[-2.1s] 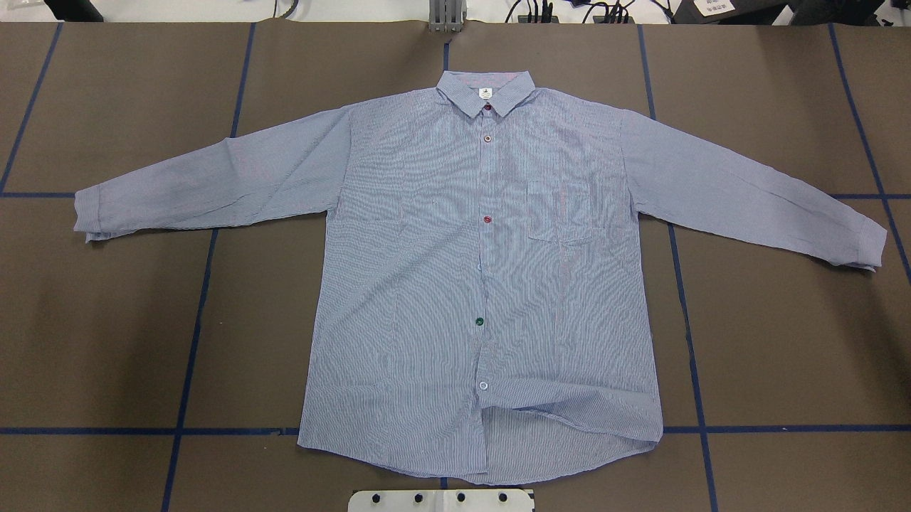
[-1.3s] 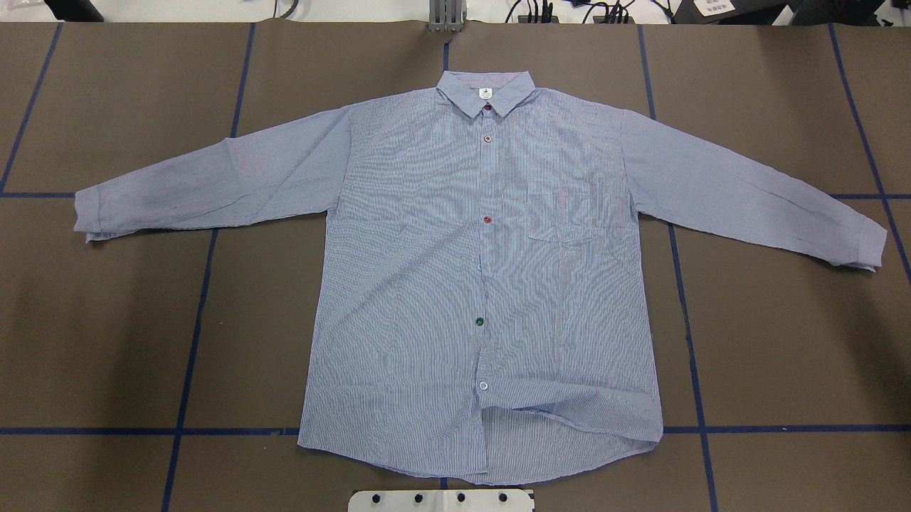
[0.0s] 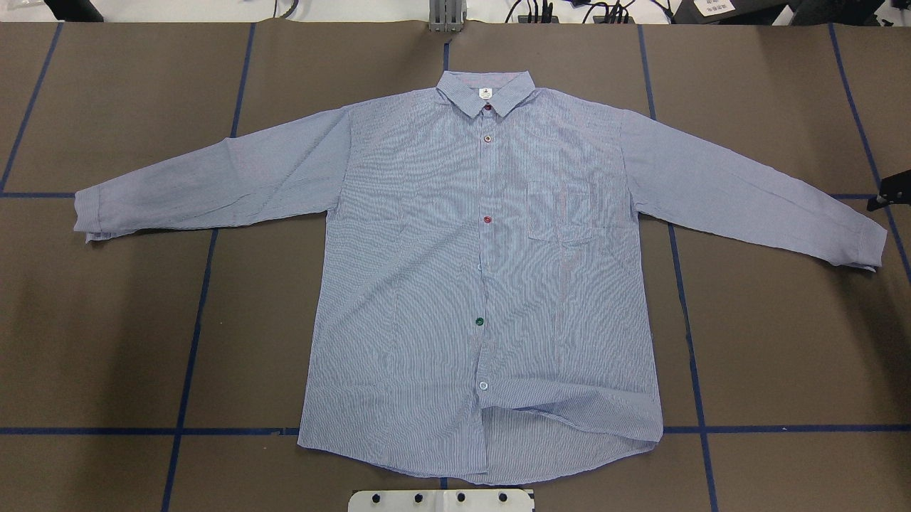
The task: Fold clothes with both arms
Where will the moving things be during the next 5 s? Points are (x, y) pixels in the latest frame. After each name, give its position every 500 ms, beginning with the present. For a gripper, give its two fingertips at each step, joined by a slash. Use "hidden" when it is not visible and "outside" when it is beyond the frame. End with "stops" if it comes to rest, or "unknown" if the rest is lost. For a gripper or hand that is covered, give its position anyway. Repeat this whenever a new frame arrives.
blue striped shirt: (483, 266) (483, 266) (483, 266) (483, 266) (483, 266) (483, 266) (483, 267) (469, 266) (454, 268) (444, 272) (441, 273)
robot's right gripper: (869, 209)/outside (850, 234)/(890, 265) (856, 246)/(894, 277) (858, 250)/(893, 278) (856, 250)/(889, 275) (860, 257)/(878, 271) (860, 254)/(861, 255) (783, 180)/(785, 181) (628, 124)/(630, 125) (505, 119)/(507, 120) (442, 121)/(444, 122)

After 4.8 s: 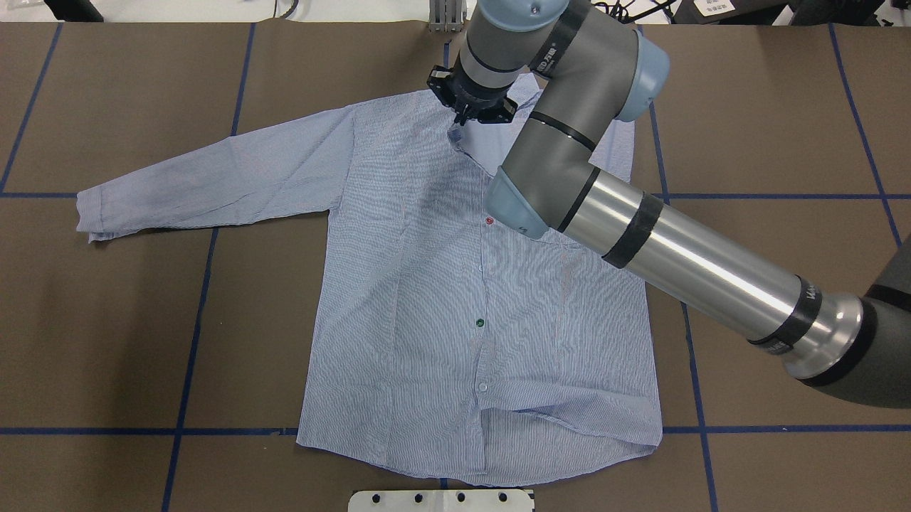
robot's left gripper: outside outside outside outside outside/(26, 167) (47, 180)/(82, 180) (68, 201)/(93, 201) (72, 200)/(96, 200) (77, 199)/(101, 199) (82, 202)/(95, 202) (98, 192)/(98, 192)
robot's right gripper: (462, 120)/(463, 121) (432, 121)/(435, 122) (400, 109)/(439, 127) (415, 104)/(466, 132) (515, 127)/(564, 154) (557, 137)/(606, 162) (572, 137)/(621, 161) (581, 141)/(631, 166) stops

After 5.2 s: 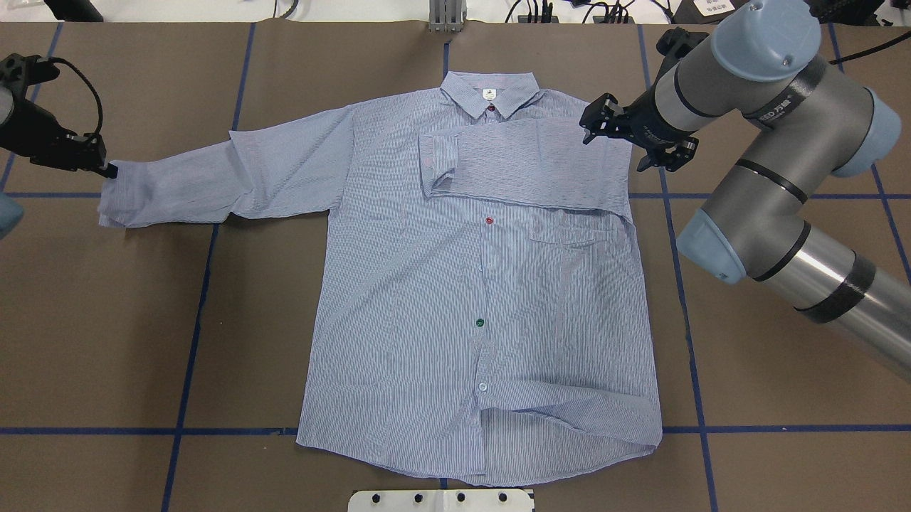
blue striped shirt: (444, 273) (456, 274) (469, 278) (476, 281) (481, 284) stops
robot's left gripper: (118, 173)/(118, 173) (223, 124)/(223, 124) (377, 129)/(377, 128) (481, 119)/(481, 119) (533, 125)/(533, 125) (558, 144)/(559, 143) (575, 165)/(575, 164) (574, 178)/(587, 162) (549, 177)/(584, 136) (445, 191)/(483, 154) (400, 169)/(437, 130)
robot's right gripper: (589, 142)/(638, 166) (629, 142)/(680, 160) (669, 137)/(722, 151) (679, 141)/(732, 155) (686, 142)/(739, 156) (711, 143)/(765, 157) (715, 143)/(769, 157) (712, 142)/(766, 157) (650, 169)/(702, 190) (591, 253)/(640, 283) (598, 358)/(643, 395)

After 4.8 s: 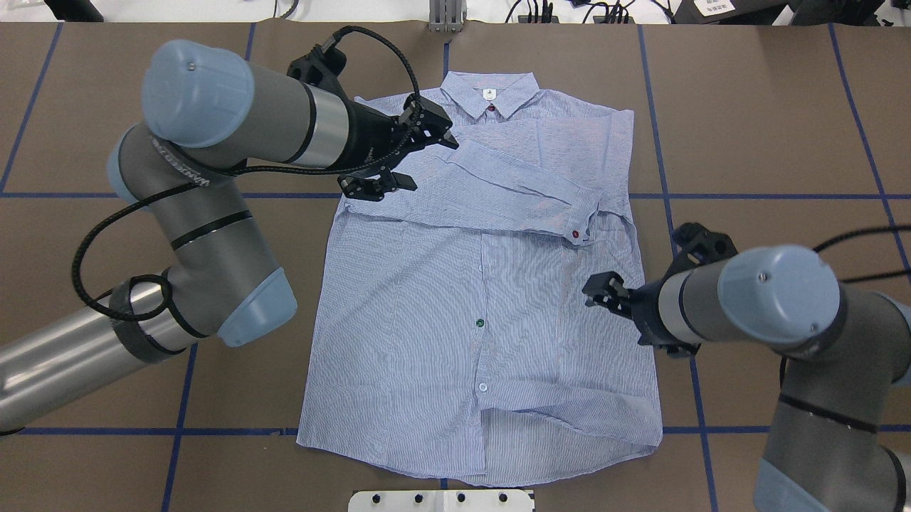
robot's left gripper: (411, 178)/(448, 140) (395, 160)/(432, 119) (391, 157)/(428, 116) (388, 157)/(426, 116) (387, 158)/(426, 117) (343, 231)/(382, 195) (300, 344)/(340, 316) (297, 413)/(334, 389) (294, 450)/(330, 426) (296, 468)/(330, 447) (313, 469)/(329, 459)
robot's right gripper: (592, 312)/(639, 347) (620, 396)/(663, 431) (643, 408)/(682, 445) (632, 416)/(666, 452) (643, 430)/(651, 438) (670, 446)/(670, 447) (674, 453)/(675, 453) stops

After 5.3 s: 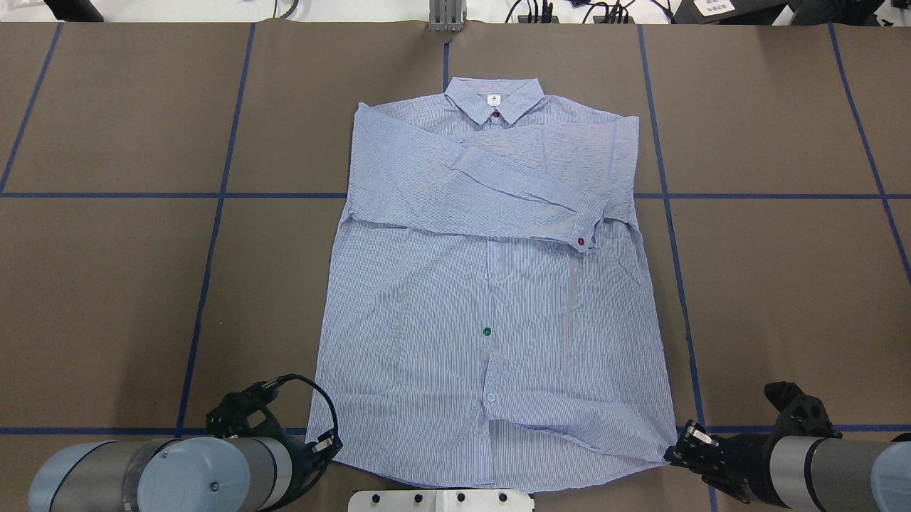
blue striped shirt: (491, 293) (491, 293) (491, 293) (489, 295) (480, 303) (484, 288) (480, 245) (476, 214) (476, 199) (480, 191) (483, 186)
robot's left gripper: (316, 459)/(325, 454) (302, 456)/(329, 439) (306, 451)/(324, 441) (312, 445)/(313, 445) (283, 452)/(284, 451) (304, 395)/(305, 395) (313, 265)/(314, 265) (310, 177)/(311, 177) (317, 127)/(318, 127) (340, 111)/(340, 111) (346, 99)/(347, 98)
robot's right gripper: (668, 453)/(669, 454) (668, 453)/(668, 454) (668, 452)/(669, 453) (667, 452)/(668, 453) (665, 444)/(665, 445) (664, 418)/(665, 419) (661, 359)/(662, 360) (645, 262)/(645, 263) (642, 191)/(643, 192) (639, 166)/(640, 166) (640, 153)/(641, 154)

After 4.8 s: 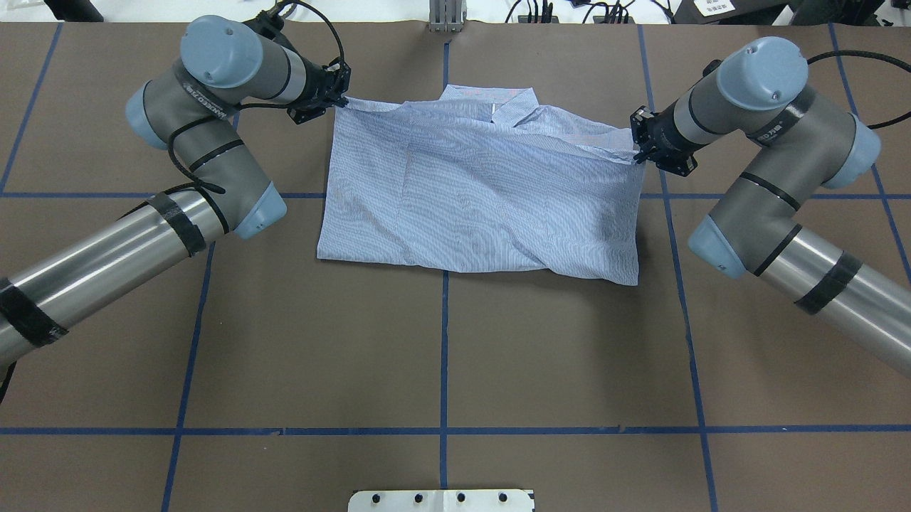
blue striped shirt: (483, 186) (483, 185) (483, 184) (483, 183) (483, 183) (483, 184) (483, 184) (488, 197) (512, 246) (535, 295) (548, 344)
robot's left gripper: (344, 102)/(344, 102) (347, 98)/(348, 97) (333, 96)/(355, 73) (325, 90)/(350, 63) (324, 87)/(349, 60) (320, 88)/(346, 60) (315, 90)/(340, 63) (314, 89)/(340, 62) (313, 90)/(339, 62) (327, 117)/(353, 90) (336, 185)/(366, 158)
robot's right gripper: (639, 158)/(639, 159) (632, 146)/(633, 147) (609, 113)/(634, 140) (641, 142)/(670, 180) (630, 227)/(662, 266) (622, 262)/(653, 297) (609, 258)/(638, 290) (618, 270)/(622, 274) (622, 327)/(623, 328) (617, 497)/(620, 499) outside

